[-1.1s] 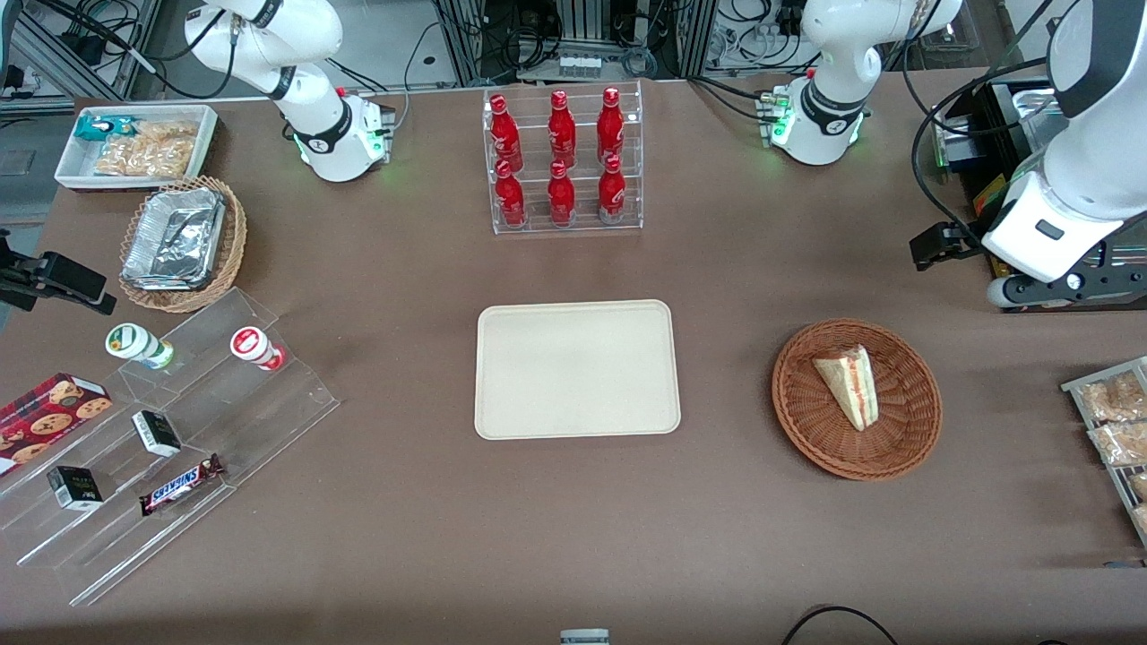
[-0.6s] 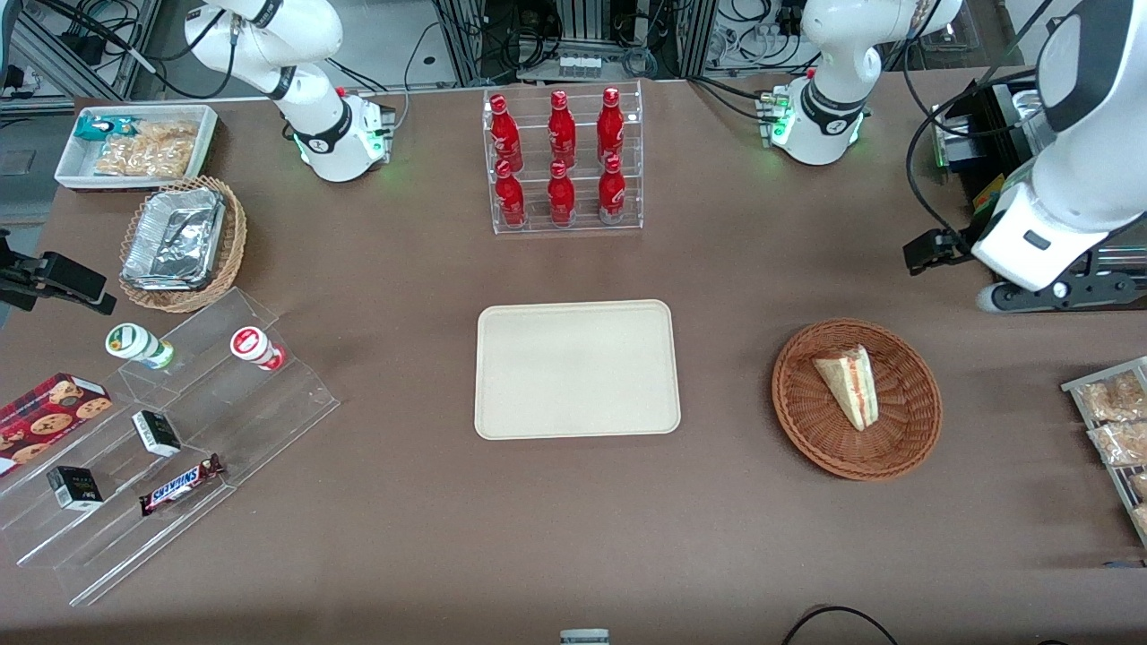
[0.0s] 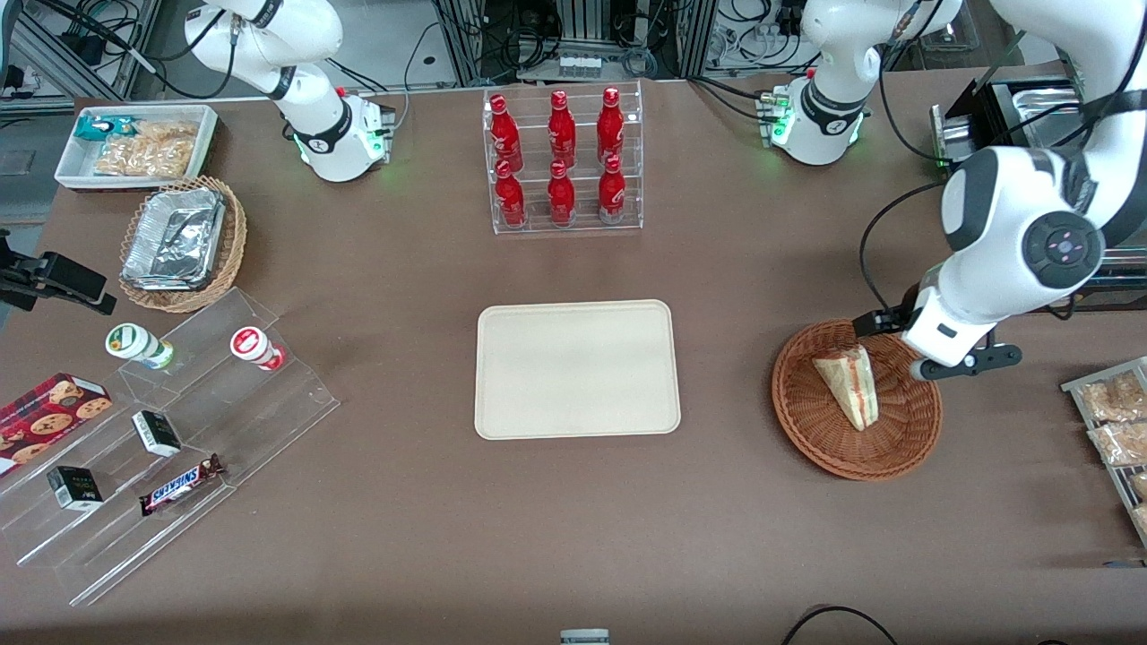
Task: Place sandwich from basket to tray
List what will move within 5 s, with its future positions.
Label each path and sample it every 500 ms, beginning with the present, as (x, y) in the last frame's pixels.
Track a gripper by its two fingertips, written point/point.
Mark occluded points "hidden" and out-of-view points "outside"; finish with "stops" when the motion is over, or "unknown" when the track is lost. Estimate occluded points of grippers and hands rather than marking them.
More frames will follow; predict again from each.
wrapped triangular sandwich: (849, 385) (849, 385) (849, 385) (849, 385) (831, 384) (784, 382) (711, 370) (632, 355) (581, 346) stops
gripper: (863, 332)/(919, 322) (836, 350)/(886, 335) (828, 365)/(872, 347) (827, 374)/(861, 355) (841, 372)/(849, 367) (796, 355)/(804, 353) (673, 318)/(681, 317) (590, 314)/(598, 313) (567, 323)/(587, 319) (571, 348)/(618, 336) (714, 353)/(772, 330)

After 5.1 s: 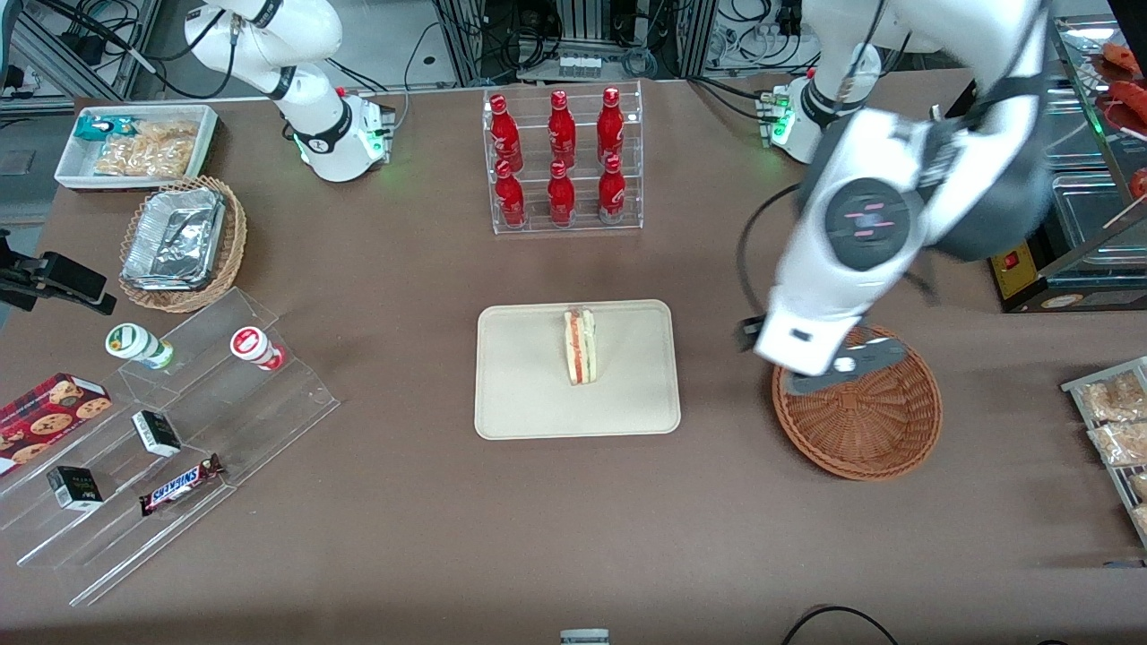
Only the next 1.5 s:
gripper: (767, 341)/(829, 320) (911, 293)/(983, 276) (923, 250)/(996, 237) (923, 250)/(996, 237)

